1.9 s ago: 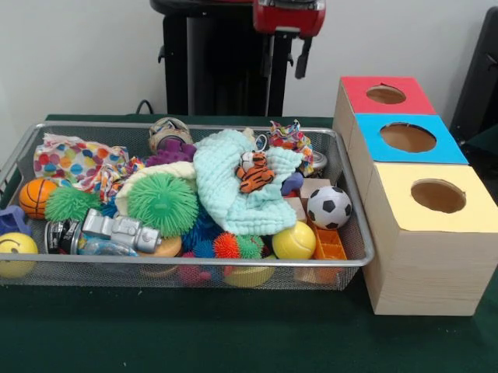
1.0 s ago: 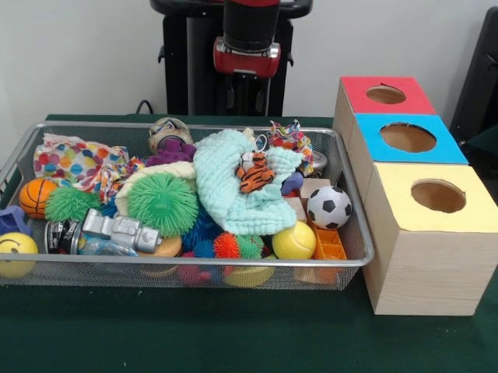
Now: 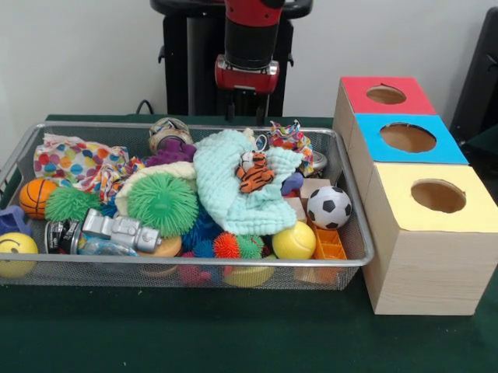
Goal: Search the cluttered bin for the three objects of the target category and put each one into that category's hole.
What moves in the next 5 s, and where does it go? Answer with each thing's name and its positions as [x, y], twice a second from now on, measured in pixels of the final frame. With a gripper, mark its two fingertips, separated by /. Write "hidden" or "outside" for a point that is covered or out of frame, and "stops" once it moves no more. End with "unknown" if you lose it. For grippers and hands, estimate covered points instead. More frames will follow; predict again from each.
crumpled polka-dot paper: [291, 143] [291, 143] [291, 143] [291, 143] [291, 143] [291, 143] [291, 143] [291, 144] [295, 145] [305, 144] [319, 142]
red robot gripper with black fingers: [230, 120]/[261, 124] [241, 118]/[272, 121] [248, 117]/[278, 121] [250, 116]/[282, 120] [263, 107]/[296, 111] [266, 108]/[299, 112] [265, 111]/[298, 115] [265, 121]/[297, 127] [271, 136]/[305, 142] [282, 144]/[316, 151] [296, 146]/[328, 153]

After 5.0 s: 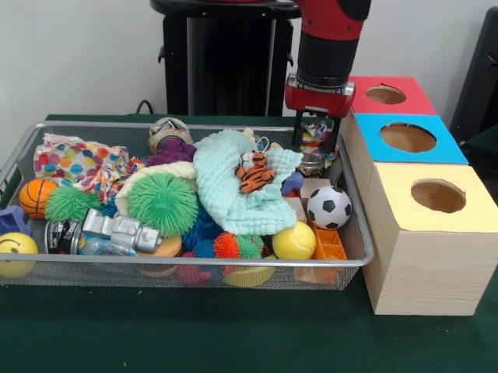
crumpled polka-dot paper: [319, 142] [317, 142] [316, 145] [313, 146] [314, 138] [314, 117] [321, 109] [347, 121] [371, 152] [392, 175] [418, 178]
red robot gripper with black fingers: [296, 146]/[328, 153] [293, 153]/[324, 159] [291, 157]/[319, 163] [299, 158]/[311, 161] [301, 149]/[310, 151] [302, 129]/[312, 131] [309, 122]/[318, 124] [335, 136]/[345, 138] [358, 169]/[371, 172] [379, 195]/[393, 198] [405, 198]/[419, 202]

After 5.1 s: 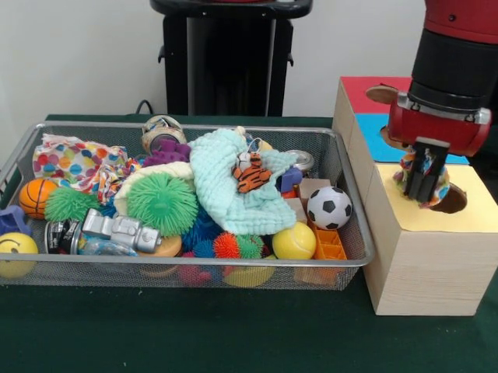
crumpled polka-dot paper: [423, 177] [442, 180] [443, 179] [449, 177] [449, 177] [445, 176] [440, 178] stops
red robot gripper with black fingers: [411, 197]/[424, 201] [432, 194]/[444, 197] [429, 193]/[447, 198] [412, 190]/[458, 202] [412, 189]/[458, 201] [414, 185]/[463, 196] [424, 173]/[475, 183] [421, 167]/[472, 178] [433, 169]/[448, 172] [421, 154]/[435, 157] [416, 138]/[430, 142]

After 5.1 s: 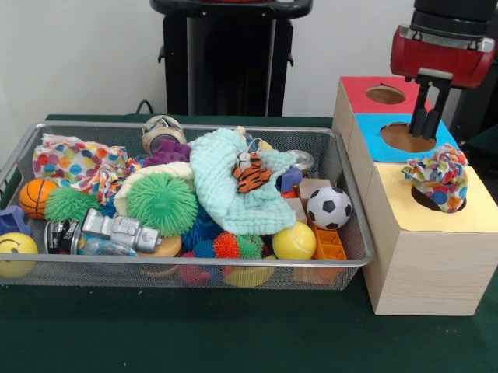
red robot gripper with black fingers: [415, 135]/[429, 138] [424, 136]/[438, 139] [423, 148]/[436, 152] [414, 166]/[427, 169] [413, 175]/[427, 179] [419, 171]/[432, 175] [424, 159]/[437, 162] [427, 151]/[440, 154] [445, 163]/[458, 166] [457, 184]/[470, 188] [443, 193]/[457, 196]

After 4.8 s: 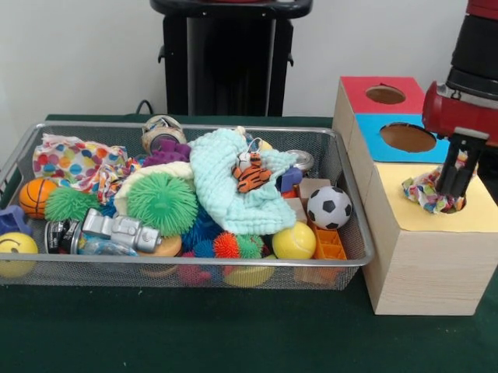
red robot gripper with black fingers: [442, 194]/[456, 197] [446, 192]/[459, 195] [460, 187]/[474, 191] [456, 187]/[470, 191] [454, 185]/[468, 189] [458, 173]/[471, 176] [462, 166]/[475, 169] [462, 165]/[475, 169] [453, 169]/[467, 172] [441, 182]/[455, 186] [431, 193]/[445, 196]

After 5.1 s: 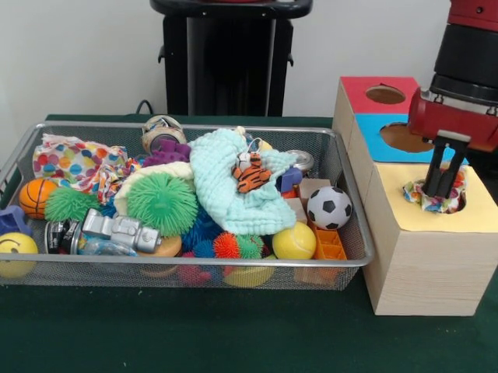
red robot gripper with black fingers: [430, 195]/[443, 198] [430, 205]/[443, 208] [427, 222]/[439, 225] [426, 224]/[439, 227] [428, 197]/[441, 200] [431, 156]/[444, 159] [359, 131]/[373, 134] [261, 116]/[295, 124] [220, 109]/[257, 119] [189, 120]/[224, 132] [179, 121]/[213, 133]

